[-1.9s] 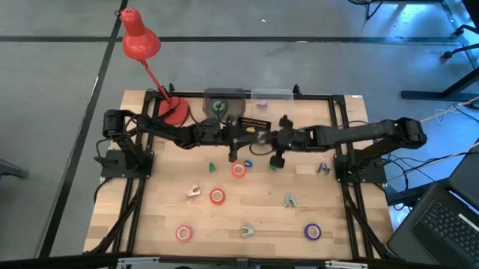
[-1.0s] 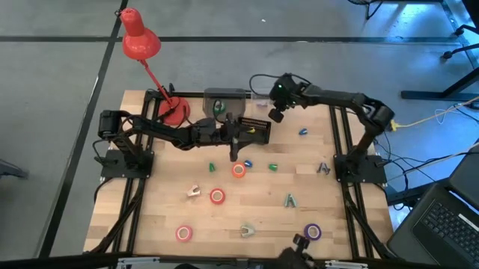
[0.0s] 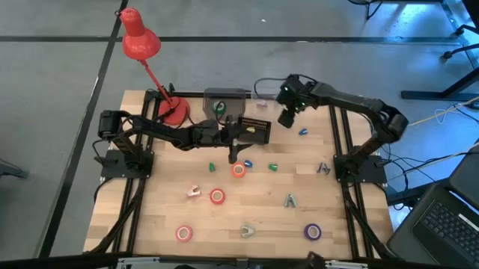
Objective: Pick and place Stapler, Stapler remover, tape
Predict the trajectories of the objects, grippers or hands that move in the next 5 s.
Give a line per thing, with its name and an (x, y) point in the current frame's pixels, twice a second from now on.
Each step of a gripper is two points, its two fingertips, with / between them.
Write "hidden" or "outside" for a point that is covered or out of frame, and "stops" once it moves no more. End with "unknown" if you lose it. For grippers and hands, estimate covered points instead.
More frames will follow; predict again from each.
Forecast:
blue mini stapler: (303, 132) (303, 132) (303, 132) hidden hidden hidden hidden hidden hidden hidden (258, 129)
robot's left gripper: (252, 133)/(253, 144) (253, 134)/(254, 145) (253, 134)/(255, 145) (253, 134)/(255, 145) (253, 134)/(255, 145) (253, 134)/(254, 145) (253, 134)/(254, 145) (253, 133)/(255, 144) (255, 135)/(256, 146) (254, 138)/(254, 150) (238, 134)/(239, 144)
robot's right gripper: (283, 114)/(287, 108) (305, 135)/(309, 129) (305, 133)/(307, 126) (306, 133)/(306, 125) (305, 136)/(305, 129) (298, 134)/(298, 127) (296, 135)/(296, 132) (275, 137)/(275, 134) (260, 131)/(260, 128) (262, 129)/(261, 124) (260, 132)/(262, 118)

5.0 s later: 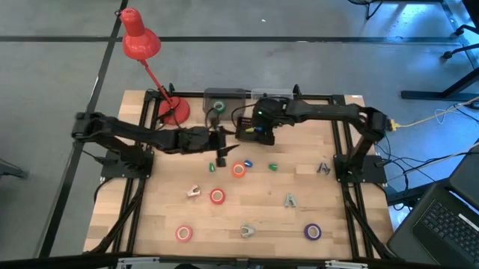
pink tape roll: (184, 233) (184, 233) (184, 233) (184, 233) (184, 232) (185, 225) (193, 199) (211, 153) (229, 106) (232, 100) (232, 104)
robot's left gripper: (238, 134)/(239, 144) (199, 182)/(199, 191) (189, 214)/(189, 223) (185, 222)/(186, 231) (184, 219)/(184, 228) (184, 216)/(183, 219) (198, 192)/(198, 193) (222, 122)/(223, 123) (229, 96)/(229, 97) (232, 96)/(232, 97) (229, 99)/(231, 102)
robot's right gripper: (260, 132)/(262, 118) (277, 139)/(281, 127) (276, 141)/(280, 129) (274, 139)/(278, 128) (274, 139)/(277, 128) (273, 139)/(277, 127) (272, 137)/(276, 126) (269, 135)/(272, 124) stops

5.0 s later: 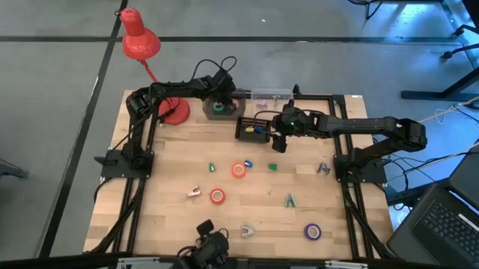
robot's left gripper: (229, 99)/(231, 102) (226, 96)/(231, 103) (220, 132)/(223, 141) (216, 163)/(219, 171) (214, 173)/(216, 183) (214, 168)/(217, 178) (214, 168)/(217, 177) (213, 169)/(216, 178) (214, 165)/(217, 175) stops
robot's right gripper: (267, 134)/(271, 122) (268, 134)/(271, 123) (266, 140)/(269, 128) (272, 162)/(273, 151) (266, 178)/(267, 165) (255, 181)/(255, 168) (290, 155)/(297, 145) (315, 162)/(325, 155) (314, 172)/(324, 166) (317, 170)/(319, 169) (308, 160)/(308, 160)

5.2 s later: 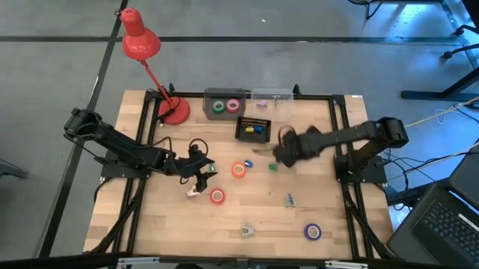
robot's right gripper: (299, 144)/(299, 143) (274, 108)/(274, 108) (272, 108)/(272, 108) (269, 109)/(271, 106) (270, 150)/(271, 145) (277, 176)/(276, 171) (275, 168)/(274, 162) (273, 168)/(272, 163) (273, 174)/(273, 169) (275, 177)/(275, 167) (275, 182)/(276, 173)

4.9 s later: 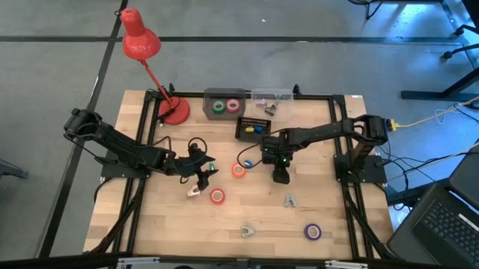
green mini stapler: (275, 173) (274, 176) hidden hidden hidden hidden (256, 137) hidden (261, 145) (259, 143) (257, 140)
robot's right gripper: (275, 181)/(275, 172) (276, 181)/(277, 171) (276, 174)/(276, 172) (251, 135)/(251, 132) (255, 126)/(256, 124) (255, 132)/(256, 126) (264, 142)/(267, 132) (262, 138)/(264, 129) (280, 150)/(281, 143) (274, 139)/(274, 139) (272, 127)/(272, 127)

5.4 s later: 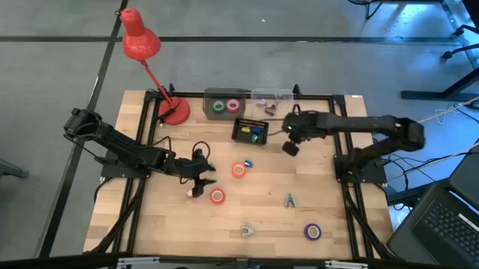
red tape roll: (217, 196) (217, 196) (217, 196) (217, 192) (226, 130) (222, 101) (223, 102) (225, 105) stops
robot's left gripper: (216, 171)/(217, 181) (217, 178)/(217, 189) (216, 186)/(217, 195) (218, 190)/(218, 191) (230, 124)/(230, 125) (217, 90)/(218, 91) (223, 100)/(224, 101) (224, 97)/(228, 103) (222, 91)/(226, 100) (201, 138)/(203, 148) (200, 157)/(201, 167)
robot's right gripper: (291, 135)/(291, 135) (286, 142)/(288, 139) (284, 141)/(286, 138) (281, 139)/(283, 137) (278, 137)/(280, 135) (274, 135)/(276, 132) stops

